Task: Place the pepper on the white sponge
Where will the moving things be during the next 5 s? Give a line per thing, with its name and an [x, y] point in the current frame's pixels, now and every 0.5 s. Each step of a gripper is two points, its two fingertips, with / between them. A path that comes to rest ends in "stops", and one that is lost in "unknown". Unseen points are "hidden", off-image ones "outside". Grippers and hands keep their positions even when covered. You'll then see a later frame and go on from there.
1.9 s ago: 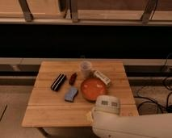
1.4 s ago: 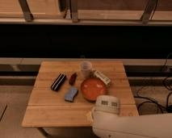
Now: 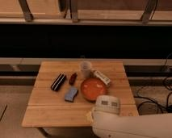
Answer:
robot's right gripper: [90, 116]/[112, 108] [87, 110]/[108, 102] [79, 97]/[97, 85] [80, 94]/[97, 82] [79, 88]/[98, 80] [78, 77]/[96, 74] [65, 79]/[81, 75] [63, 79]/[79, 74] [66, 75]/[82, 72] [63, 77]/[79, 75] [62, 81]/[77, 79]

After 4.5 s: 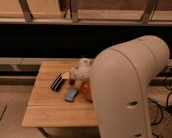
dark red pepper: [73, 79] [73, 79] [73, 79] [73, 79] [73, 79] [73, 79] [73, 79] [72, 79] [71, 87] [68, 93] [68, 93]
robot's right gripper: [63, 77]/[79, 75] [62, 81]/[77, 79] [63, 79]/[78, 77] [68, 80]/[83, 79] [63, 81]/[77, 79] [68, 81]/[73, 80] [71, 80]/[72, 80] [70, 80]/[71, 80] [72, 89]/[73, 89] [65, 94]/[67, 93] [64, 94]/[66, 93]

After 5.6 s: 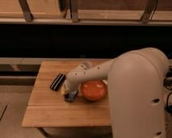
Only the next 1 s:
robot's right gripper: [65, 94]/[66, 93] [60, 95]/[70, 92] [57, 96]/[73, 91]

